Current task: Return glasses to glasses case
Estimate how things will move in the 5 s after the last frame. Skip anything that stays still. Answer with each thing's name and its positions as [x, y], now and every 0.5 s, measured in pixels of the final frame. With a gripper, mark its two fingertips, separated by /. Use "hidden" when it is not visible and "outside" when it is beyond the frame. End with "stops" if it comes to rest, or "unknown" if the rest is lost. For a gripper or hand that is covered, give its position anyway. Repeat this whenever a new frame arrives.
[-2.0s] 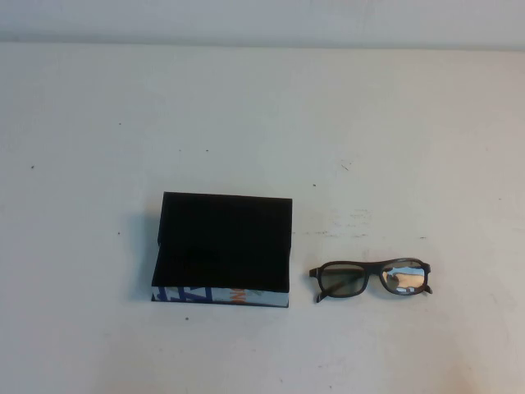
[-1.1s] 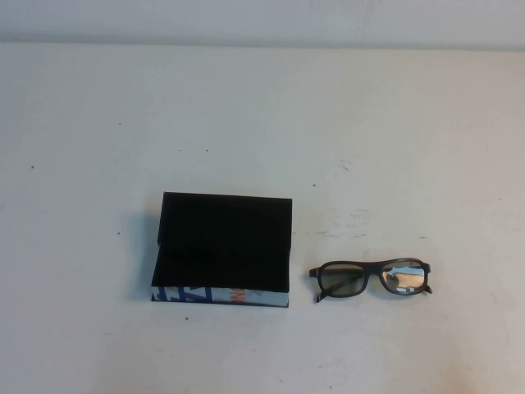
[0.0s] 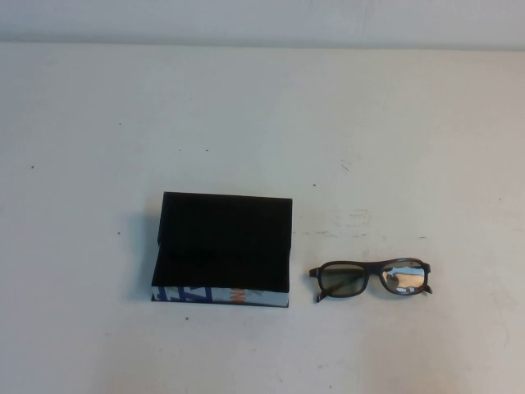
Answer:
dark-framed glasses: [371, 278] [371, 278] [371, 278] [371, 278] [371, 278] [371, 278] [370, 268] [371, 268] [374, 270] [337, 265] [256, 253]
robot's right gripper: outside [498, 343]/[498, 343] [420, 295]/[420, 295] [393, 296]/[391, 270] [373, 270]/[370, 246] [366, 270]/[362, 247] [369, 277]/[365, 255] [372, 278]/[369, 261] [376, 269]/[376, 266] [355, 259]/[355, 257] [241, 258]/[241, 256]

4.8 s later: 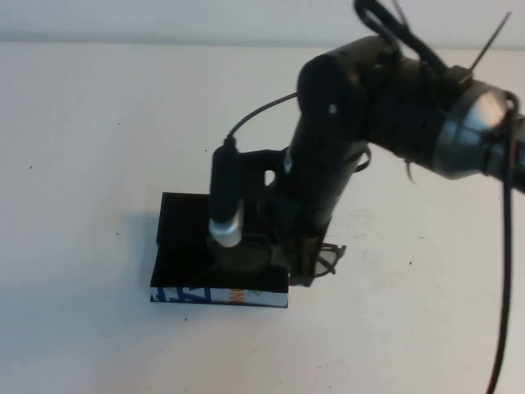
dark-framed glasses: [278, 255] [222, 250] [223, 258] [223, 266] stops
robot's left gripper: outside outside outside outside outside outside outside outside outside [4, 297]/[4, 297] [178, 305]/[178, 305]
robot's right gripper: [283, 255]/[283, 252] [223, 250]/[223, 248] [223, 261]/[223, 259] [223, 265]/[223, 263] [225, 273]/[225, 254] [227, 256]/[226, 236] [231, 214]/[233, 209] [291, 180]/[291, 180] [265, 185]/[265, 185] [273, 175]/[273, 175] [300, 159]/[300, 159]

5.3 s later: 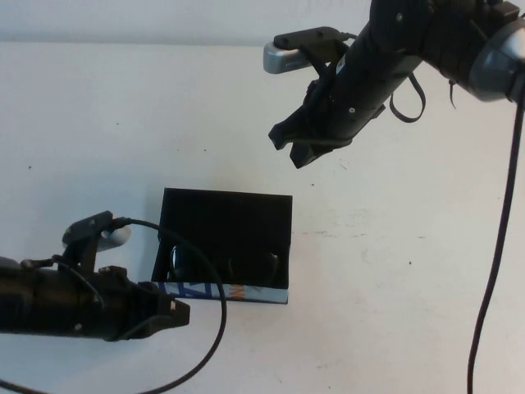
black glasses case: [224, 245] [224, 245] [224, 245] [224, 245] [225, 250] [222, 255] [221, 265] [219, 274] stops
robot's left gripper: [200, 315]/[200, 315] [214, 303]/[214, 303] [212, 303]/[212, 303] [212, 303]/[212, 303] [212, 303]/[212, 303] [212, 303]/[212, 303] [203, 308]/[203, 308] [163, 285]/[163, 285] [60, 179]/[60, 179] outside outside
robot's right gripper: [299, 158]/[299, 158] [281, 154]/[281, 154] [260, 153]/[260, 153] [253, 188]/[253, 188] [250, 204]/[250, 204] [229, 197]/[229, 197] [207, 243]/[207, 243] [219, 277]/[219, 277] [228, 234]/[228, 234] [337, 265]/[337, 265] [471, 331]/[471, 331]

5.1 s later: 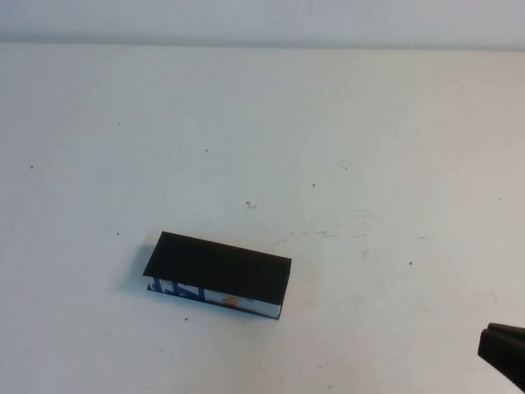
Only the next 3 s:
robot's right gripper: [483, 338]/[483, 338] [485, 358]/[485, 358] outside outside outside stops

